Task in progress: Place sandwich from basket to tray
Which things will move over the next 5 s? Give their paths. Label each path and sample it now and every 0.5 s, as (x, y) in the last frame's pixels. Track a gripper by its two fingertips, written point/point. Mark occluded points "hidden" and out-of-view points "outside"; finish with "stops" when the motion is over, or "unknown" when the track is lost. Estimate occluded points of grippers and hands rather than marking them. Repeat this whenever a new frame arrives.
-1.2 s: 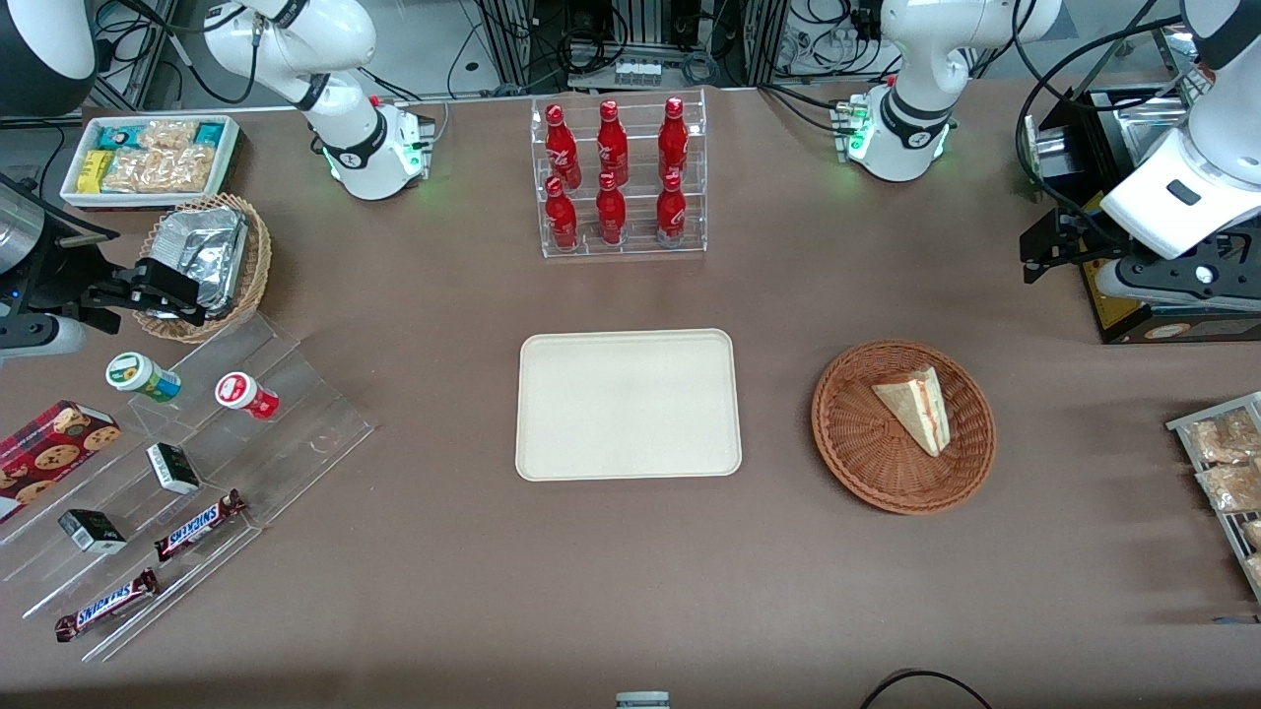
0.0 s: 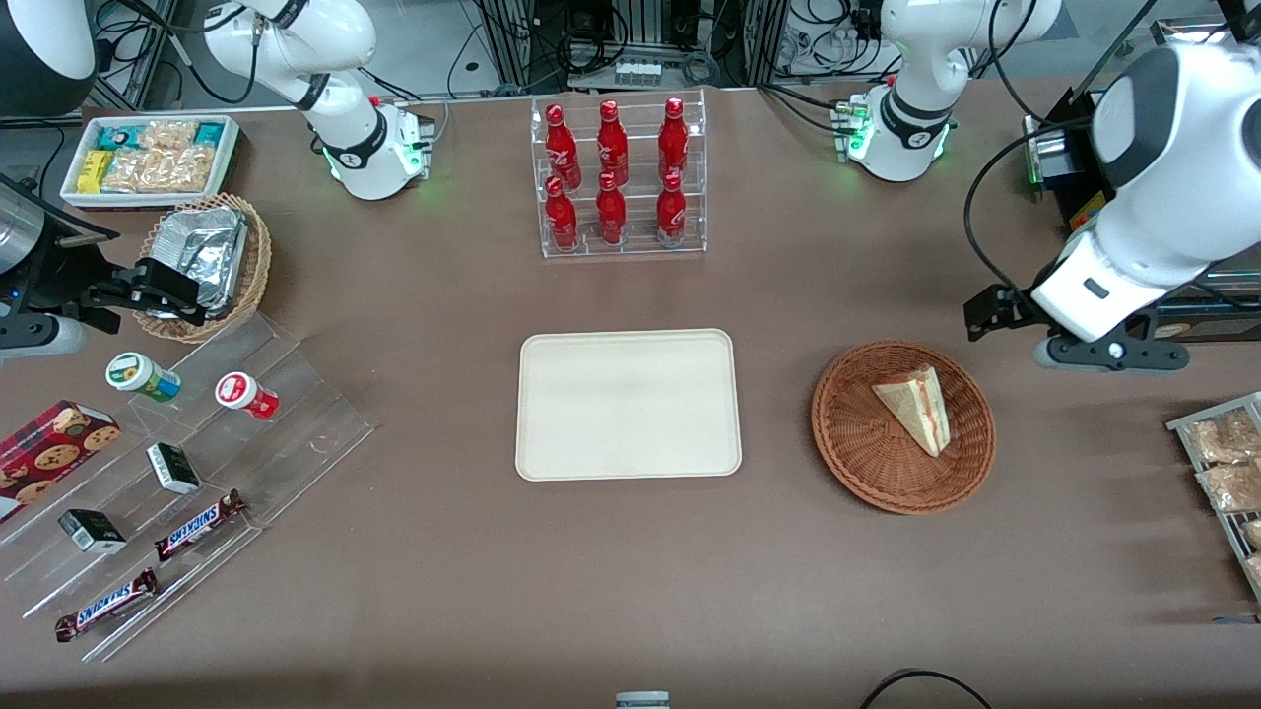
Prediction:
triangular sandwich: (916, 408) (916, 408) (916, 408) (916, 408) (916, 408) (916, 408) (925, 402) (915, 392) (882, 381) (814, 378) (764, 387)
gripper: (973, 335)/(1047, 339) (952, 361)/(1014, 353) (941, 373)/(994, 352) (924, 377)/(971, 352) (910, 391)/(953, 366) (904, 395)/(929, 376) (916, 386)/(927, 378) (948, 360)/(956, 356) (882, 348)/(892, 346) (821, 342)/(831, 341) (759, 351)/(768, 350)

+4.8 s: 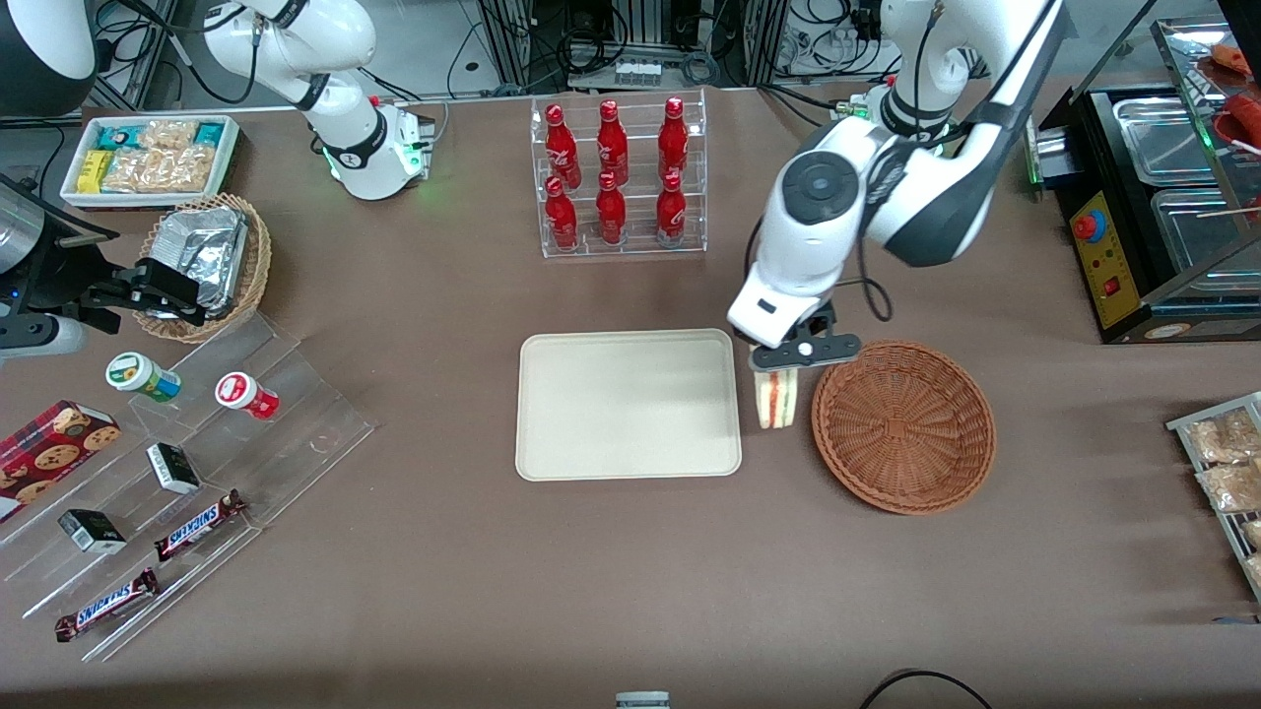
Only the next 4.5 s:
triangular sandwich: (774, 386) (737, 390) (678, 392) (675, 397) (671, 401) stops
gripper: (773, 347)/(782, 346) (726, 353)/(735, 351) (678, 357)/(686, 357) (678, 364)/(686, 364) (671, 373)/(680, 373) (661, 383)/(675, 381) (646, 388)/(695, 382) (659, 379)/(717, 366) (692, 366)/(757, 347) (855, 325)/(935, 317)

